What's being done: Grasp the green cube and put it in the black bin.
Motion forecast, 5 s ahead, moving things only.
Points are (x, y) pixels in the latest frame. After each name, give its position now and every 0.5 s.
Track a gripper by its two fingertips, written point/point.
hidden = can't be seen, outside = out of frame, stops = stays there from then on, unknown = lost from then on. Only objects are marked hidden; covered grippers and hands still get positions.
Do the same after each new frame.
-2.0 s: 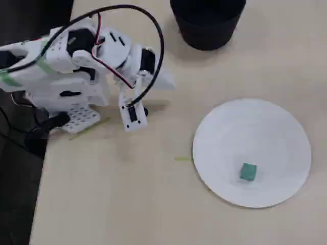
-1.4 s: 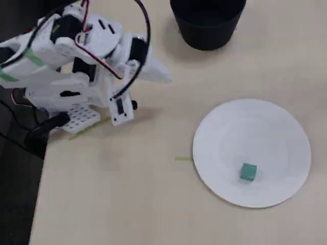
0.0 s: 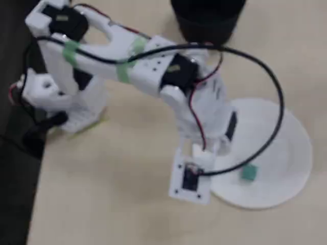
green cube: (248, 172) (248, 172) (248, 172) (248, 172) (247, 173) (244, 175) (253, 164) hidden hidden hidden hidden
white robot gripper: (214, 152)/(224, 153) (237, 163)/(258, 165) (239, 164)/(264, 165) (239, 169)/(261, 171) (238, 172)/(257, 175) (236, 174)/(252, 177) (246, 163)/(261, 166) outside outside outside outside

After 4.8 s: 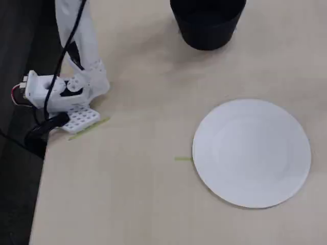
white robot gripper: outside (218, 5)/(232, 0) (209, 25)/(219, 22) (198, 46)/(204, 43) (183, 66)/(187, 64) (168, 87)/(170, 84) (167, 91)/(169, 88) stops

